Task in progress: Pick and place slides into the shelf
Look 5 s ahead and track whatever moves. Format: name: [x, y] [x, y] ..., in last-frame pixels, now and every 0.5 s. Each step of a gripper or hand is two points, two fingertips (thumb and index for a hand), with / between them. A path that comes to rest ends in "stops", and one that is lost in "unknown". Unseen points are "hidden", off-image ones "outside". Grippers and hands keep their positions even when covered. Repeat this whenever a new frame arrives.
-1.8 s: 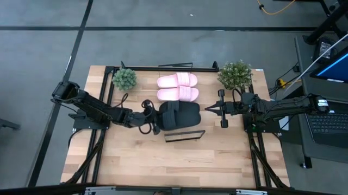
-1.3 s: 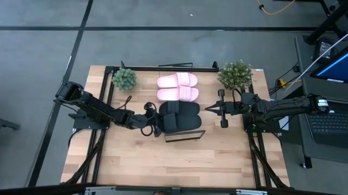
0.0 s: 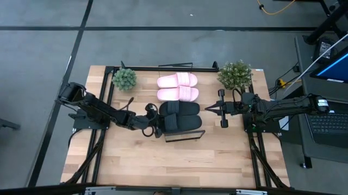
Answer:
passerby's hand: outside outside outside outside outside outside outside outside outside [61, 66]/[64, 69] [71, 46]/[73, 49]
robot's left gripper: [168, 117]/[168, 117] [170, 118]/[170, 118] [171, 119]/[171, 119] [171, 119]/[171, 119] [171, 119]/[171, 119] [171, 119]/[171, 119] [171, 120]/[171, 120] [171, 120]/[171, 120] [170, 120]/[171, 120] [170, 118]/[171, 120] [171, 122]/[171, 124]

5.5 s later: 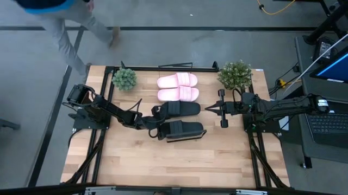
robot's left gripper: [171, 119]/[172, 124] [171, 118]/[172, 124] [171, 118]/[172, 123] [171, 120]/[172, 125] [167, 120]/[168, 125] [160, 113]/[162, 119] [150, 103]/[150, 104] [141, 102]/[141, 102] [141, 106]/[141, 106] stops
robot's right gripper: [205, 109]/[205, 109] [205, 109]/[205, 109] [205, 109]/[205, 109] [205, 109]/[205, 109] [205, 109]/[205, 109] [205, 109]/[205, 109] [205, 110]/[205, 110] [205, 112]/[205, 111] [205, 112]/[205, 111] [209, 109]/[208, 109] [216, 108]/[216, 108]

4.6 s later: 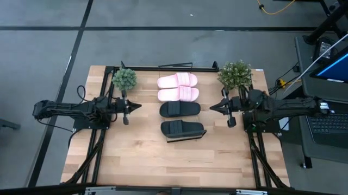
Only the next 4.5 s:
robot's right gripper: [210, 109]/[210, 108] [216, 109]/[216, 109] [216, 113]/[216, 112] [215, 114]/[215, 114] [215, 116]/[214, 116] [220, 115]/[220, 115] stops

